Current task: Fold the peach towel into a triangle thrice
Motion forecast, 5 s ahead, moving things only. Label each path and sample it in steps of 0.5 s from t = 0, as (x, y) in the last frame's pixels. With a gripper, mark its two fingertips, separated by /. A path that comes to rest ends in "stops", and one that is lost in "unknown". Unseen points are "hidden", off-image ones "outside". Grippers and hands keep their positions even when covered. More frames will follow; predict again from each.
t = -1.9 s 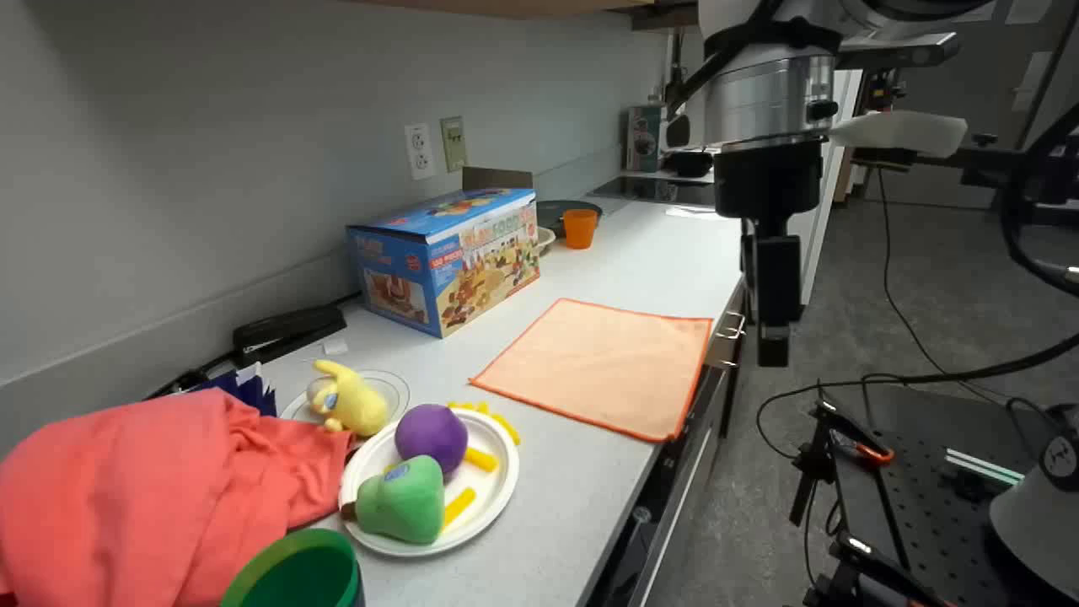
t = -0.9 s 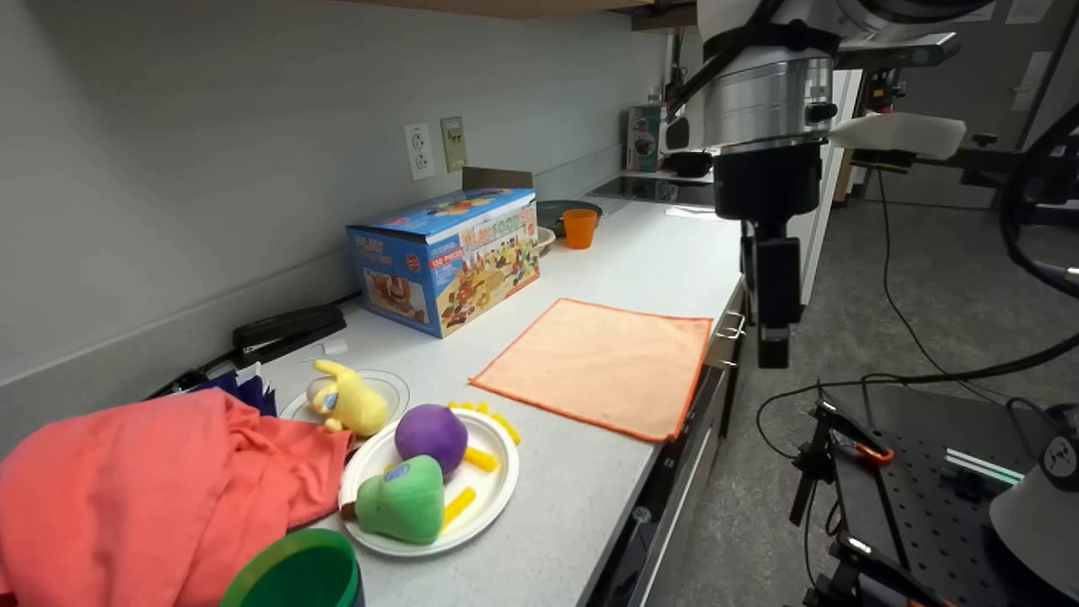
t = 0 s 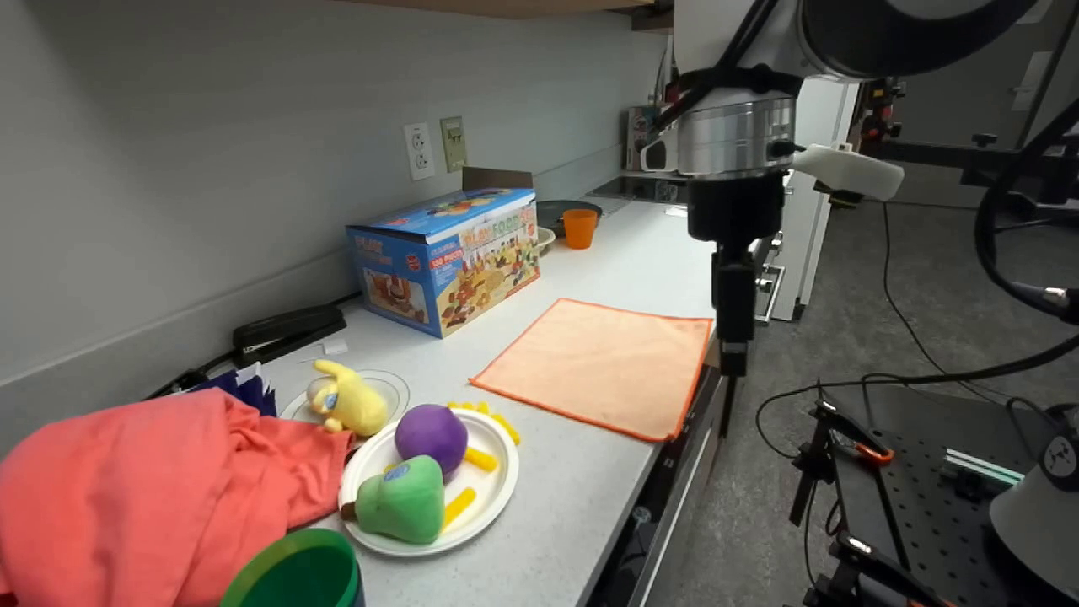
gripper: (728, 329)/(731, 369) (697, 322)/(681, 360) (704, 292)/(670, 316) (722, 276)/(679, 294) (724, 279)/(680, 296) (735, 290)/(692, 306) (721, 293)/(684, 305) (715, 312)/(680, 326) (705, 320)/(677, 333) (690, 324)/(681, 328) (693, 314)/(692, 314)

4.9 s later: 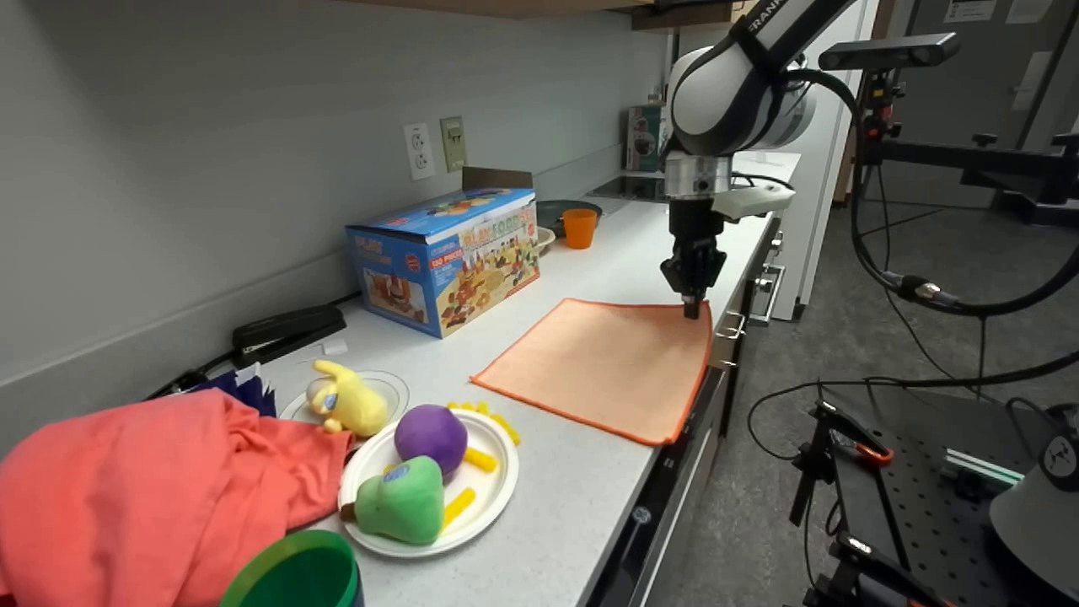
peach towel: (602, 366) (596, 367) (578, 370) (573, 372) stops
gripper: (693, 316)/(692, 316) (658, 312)/(657, 312) (603, 296)/(602, 296) (575, 304)/(574, 304) (562, 324)/(562, 324) (545, 333)/(544, 334) (526, 332)/(526, 332) (519, 327)/(513, 333) (526, 325)/(498, 347) (585, 307)/(548, 335) (649, 332)/(614, 363)

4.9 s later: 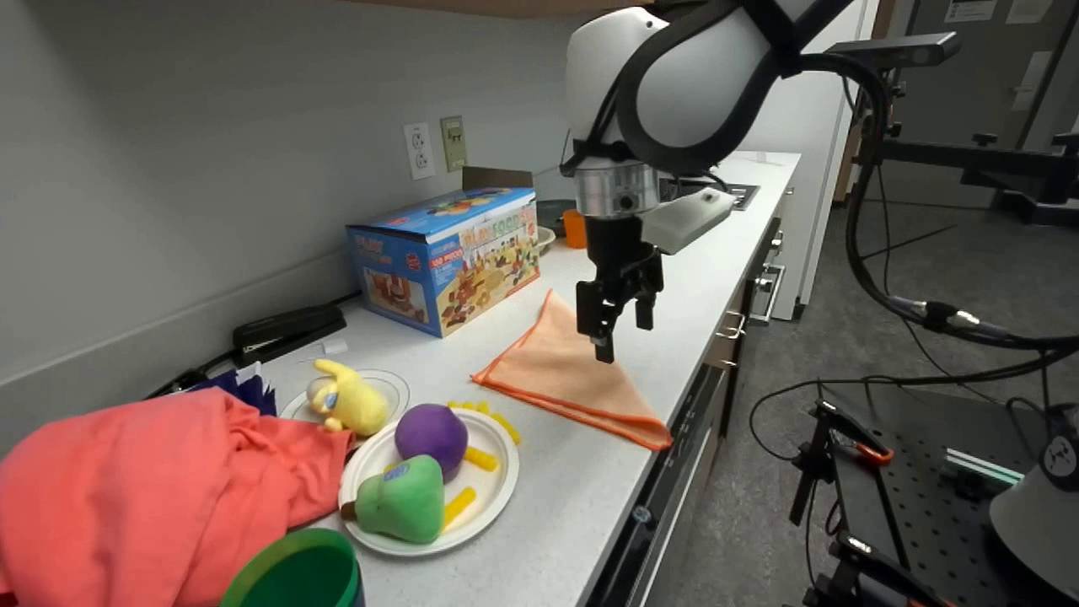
peach towel: (566, 373) (566, 373) (566, 373) (566, 373) (568, 376) (568, 372) (564, 363) (557, 350) (552, 337) (549, 326) (544, 321)
gripper: (642, 327)/(606, 357) (676, 370)/(644, 405) (686, 409)/(660, 445) (668, 431)/(659, 444) (661, 445)/(661, 446) (669, 430)/(669, 431) (630, 342)/(629, 343) (596, 296)/(595, 296) (581, 280)/(580, 280) (566, 265)/(565, 266) (544, 256)/(544, 257)

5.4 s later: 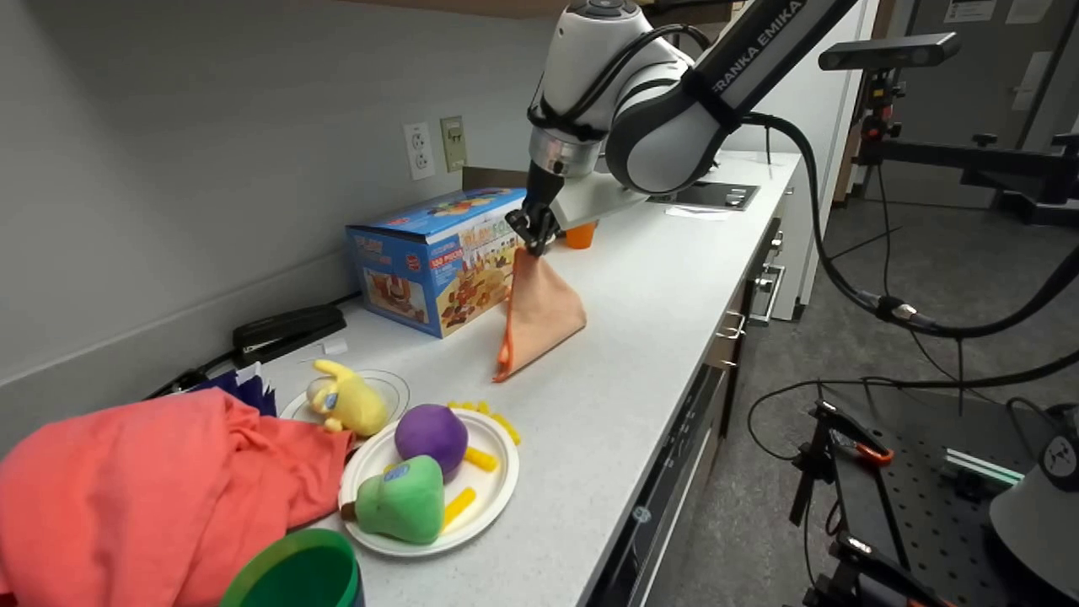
gripper: (534, 251)/(533, 251) (542, 252)/(519, 261) (549, 245)/(505, 263) (552, 305)/(512, 329) (557, 317)/(524, 347) (551, 314)/(521, 345) (531, 330)/(510, 364) (523, 330)/(509, 364) (519, 346)/(508, 377) (511, 359)/(507, 369) (534, 372)/(532, 374)

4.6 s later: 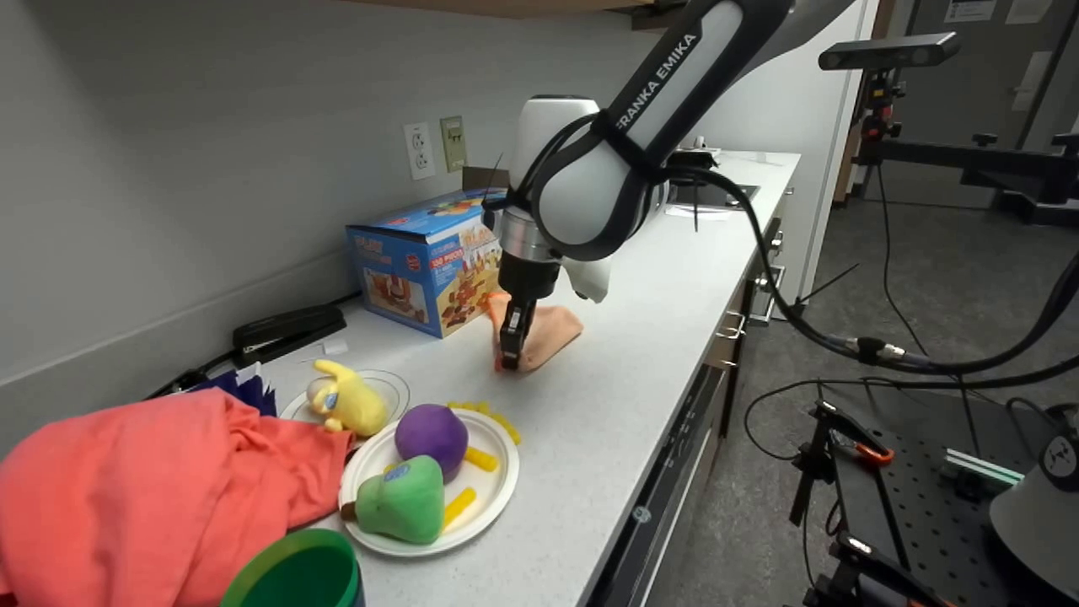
peach towel: (533, 332) (543, 338) (553, 344) (537, 339) (541, 312) (536, 295) (539, 289) stops
gripper: (512, 359)/(509, 365) (537, 376)/(536, 378) (524, 346)/(522, 348) (510, 323)/(508, 324) (517, 301)/(515, 302) (515, 269)/(513, 270) (531, 255)/(529, 257) (555, 241)/(544, 259) (550, 235)/(528, 266) (545, 227)/(516, 256) (557, 206)/(521, 232)

